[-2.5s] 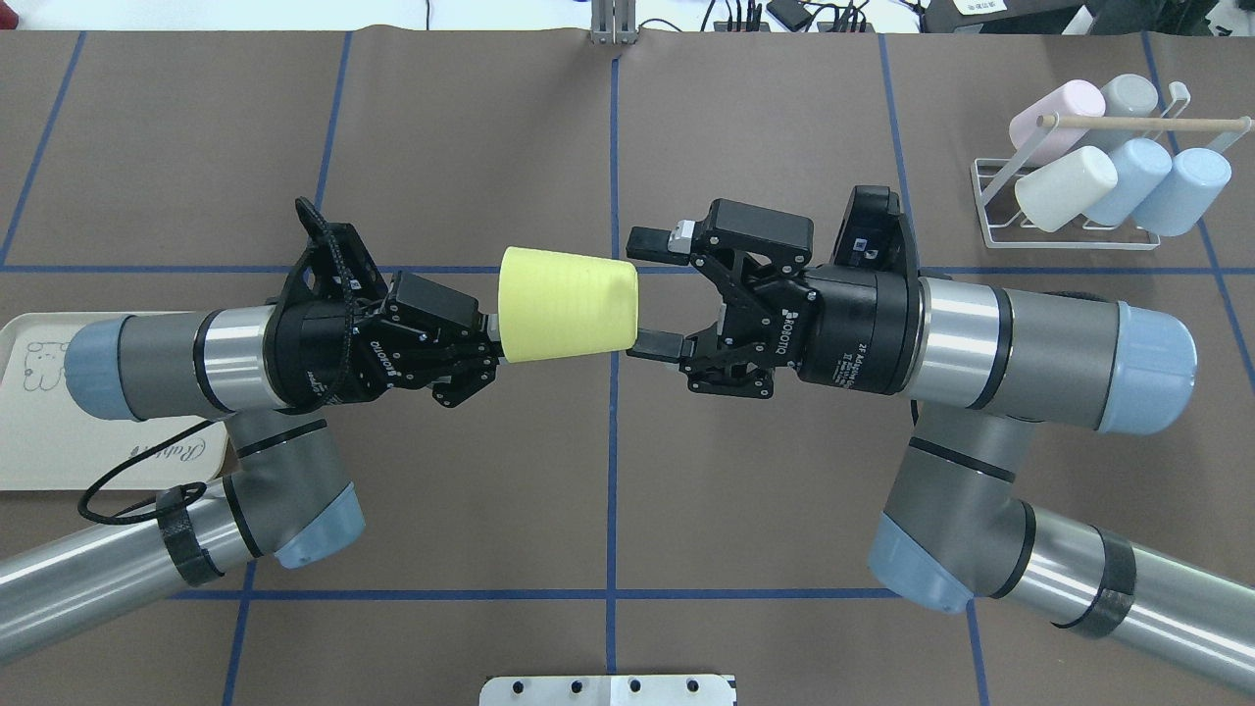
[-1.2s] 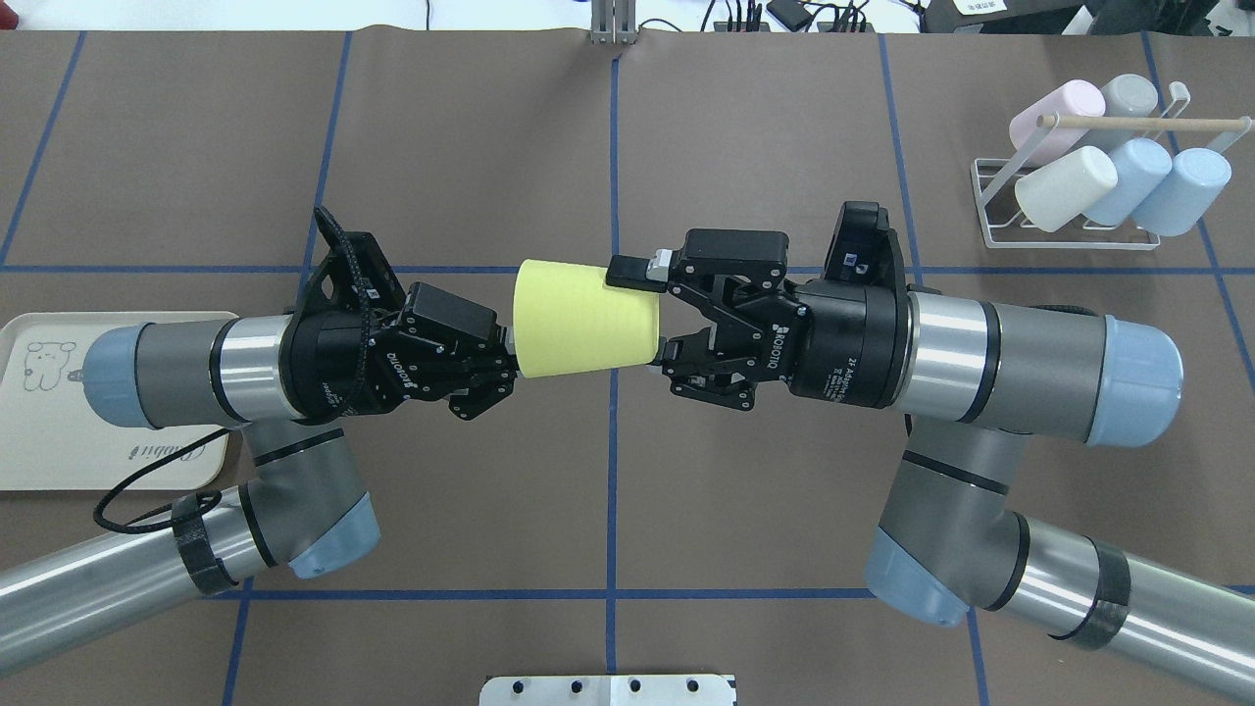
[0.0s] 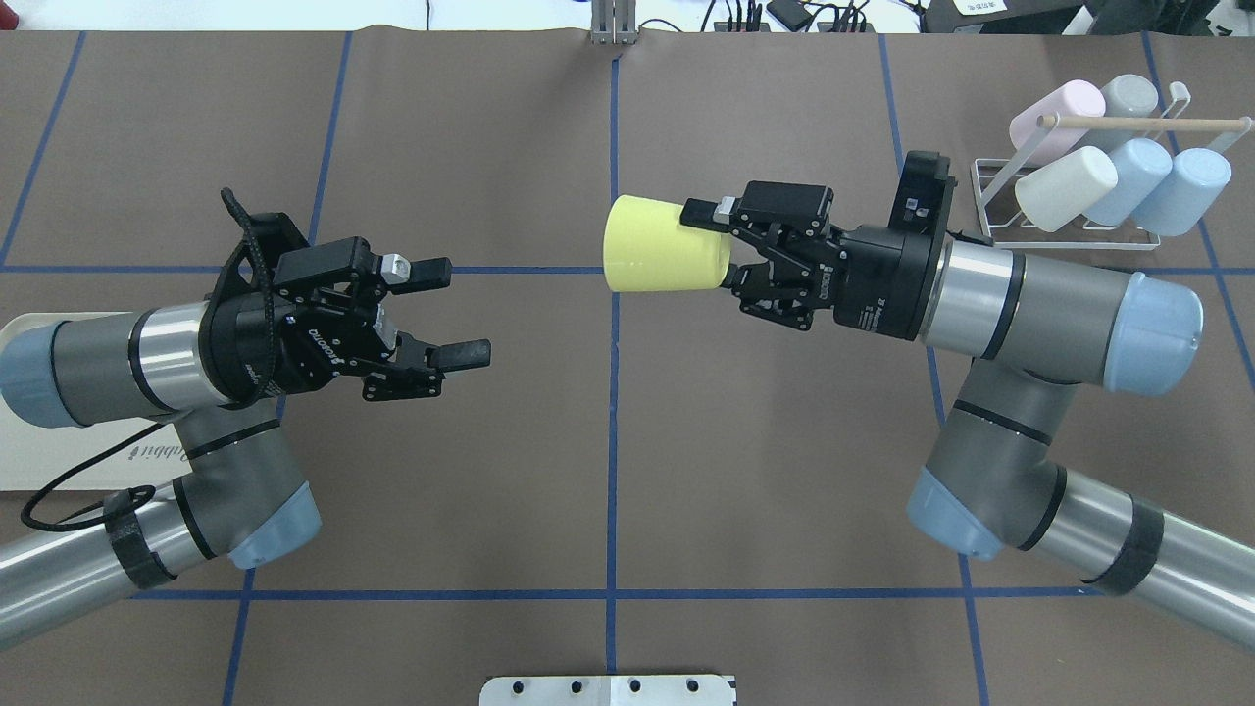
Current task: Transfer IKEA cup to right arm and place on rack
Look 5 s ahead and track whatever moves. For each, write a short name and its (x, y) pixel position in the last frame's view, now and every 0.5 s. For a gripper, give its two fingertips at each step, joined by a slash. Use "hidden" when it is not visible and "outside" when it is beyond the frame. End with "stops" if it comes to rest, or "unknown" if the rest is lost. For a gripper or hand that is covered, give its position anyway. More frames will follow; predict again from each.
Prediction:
yellow plastic cup: (665, 245) (778, 166) (923, 73) (1098, 34) (1137, 45) (1177, 55) (1207, 64) (1204, 72) (1201, 80) (1196, 84) (1194, 89)
robot's left gripper: (490, 347)/(452, 274) (467, 302)/(431, 234) (461, 303)/(429, 239) (451, 302)/(422, 242) stops
robot's right gripper: (683, 216)/(689, 266) (777, 143)/(803, 178) (917, 47)/(962, 67) (1095, 6)/(1154, 8) outside (1205, 27)/(1253, 34) (1201, 38)/(1251, 45) (1201, 49)/(1250, 54) (1190, 57)/(1239, 62) (1181, 64)/(1230, 68) (1177, 70)/(1227, 73)

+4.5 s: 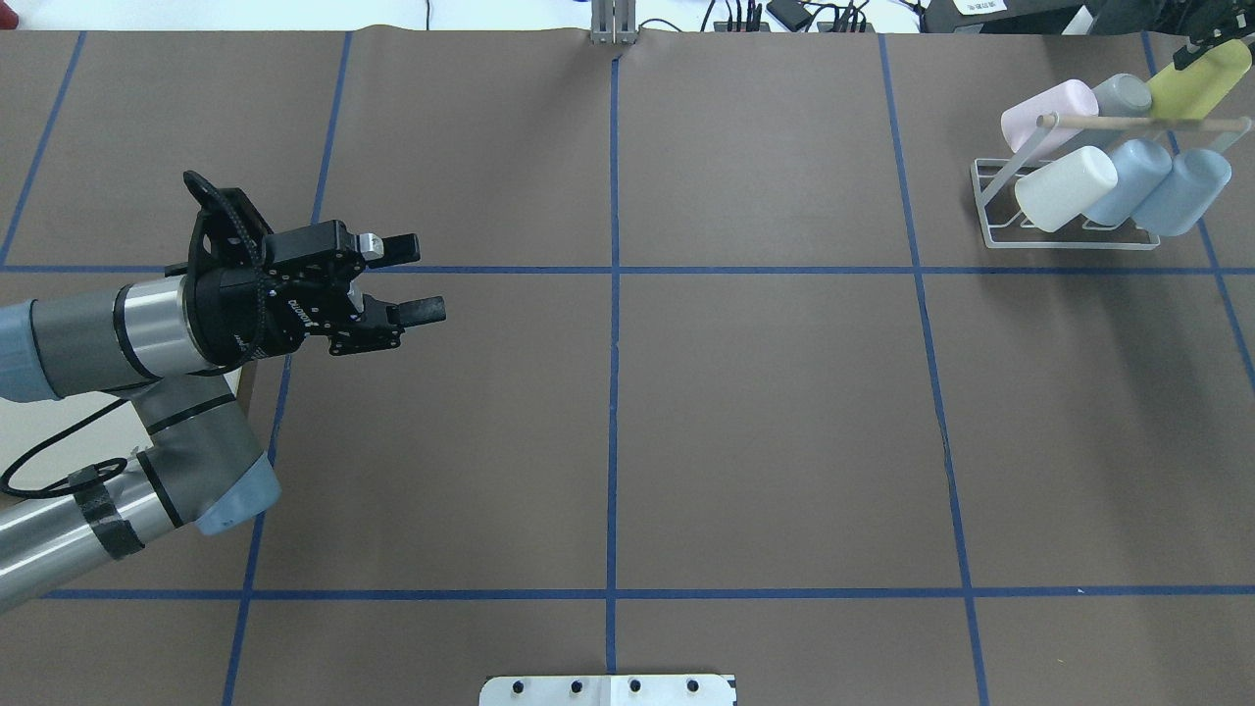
yellow plastic cup: (1196, 84) (1194, 89) (1187, 97) (1168, 106) stops
robot's left gripper: (445, 304)/(420, 250) (445, 304)/(420, 250) (446, 303)/(420, 249) (435, 281)/(411, 228) (349, 227)/(351, 193) (131, 164)/(160, 169) outside outside outside outside outside
robot's right gripper: (1181, 64)/(1230, 68) (1178, 69)/(1227, 73) (1173, 73)/(1234, 78) (1162, 52)/(1232, 59) (1173, 56)/(1244, 66) (1211, 112)/outside (1197, 159)/outside outside outside outside outside

